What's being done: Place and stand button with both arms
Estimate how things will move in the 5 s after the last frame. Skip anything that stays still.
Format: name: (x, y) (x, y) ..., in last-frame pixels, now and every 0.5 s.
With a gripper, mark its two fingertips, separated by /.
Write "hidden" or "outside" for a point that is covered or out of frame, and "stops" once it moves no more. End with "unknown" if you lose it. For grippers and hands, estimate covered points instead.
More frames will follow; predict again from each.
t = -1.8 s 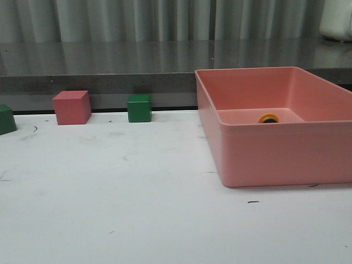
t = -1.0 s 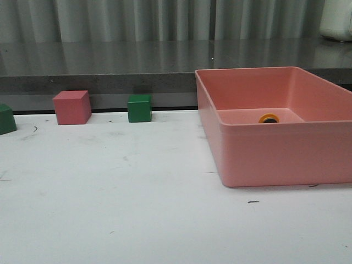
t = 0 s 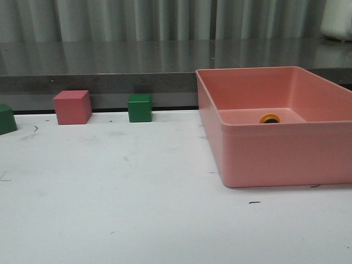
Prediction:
yellow-capped push button: (274, 136) (274, 136) (274, 136) (274, 136) (274, 136) (274, 136) (274, 136) (276, 135) (279, 112) (232, 76) (163, 71)
robot's right gripper: outside outside outside outside (340, 25)/outside (266, 79)/(308, 82) (259, 125)/(298, 128) (259, 136)/(287, 139) (264, 129)/(286, 131) (249, 68)/(274, 70) (138, 62)/(164, 65)

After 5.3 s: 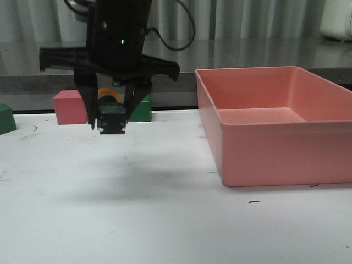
yellow-capped push button: (111, 112) (120, 167) stops
robot's right gripper: (97, 116)/(124, 117) (107, 174)/(133, 173) (99, 172)/(136, 171) (84, 122)/(126, 122) (95, 95)/(95, 95) outside outside outside outside outside outside

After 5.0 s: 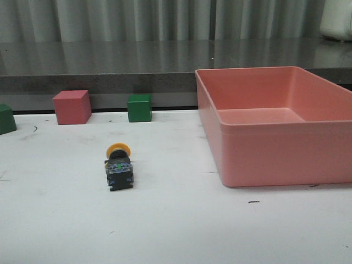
yellow-capped push button: (118, 167) (118, 167) (118, 167) (118, 167) (118, 167) (118, 156) (101, 115) (79, 65) (87, 91) (97, 120) (101, 139)
robot's left gripper: outside (49, 92)/(96, 97) (87, 143)/(137, 143) (99, 159)/(144, 156) (103, 170)/(143, 167) (114, 161)/(135, 160) (97, 93)/(117, 93) (77, 52)/(96, 51) (78, 72)/(94, 74) (99, 111)/(113, 114) (106, 132)/(119, 135)

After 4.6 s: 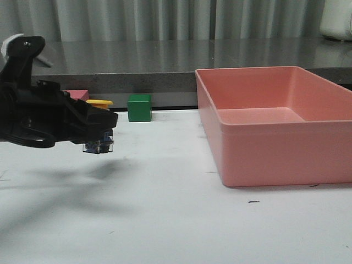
yellow-capped push button: (99, 127) (102, 143) (103, 147) (99, 151) stops
robot's left gripper: (102, 118)/(116, 121) (107, 134)/(120, 138) (107, 138)/(120, 142) (106, 138)/(123, 145) (101, 109)/(123, 119) (64, 22)/(79, 27) outside outside outside outside outside

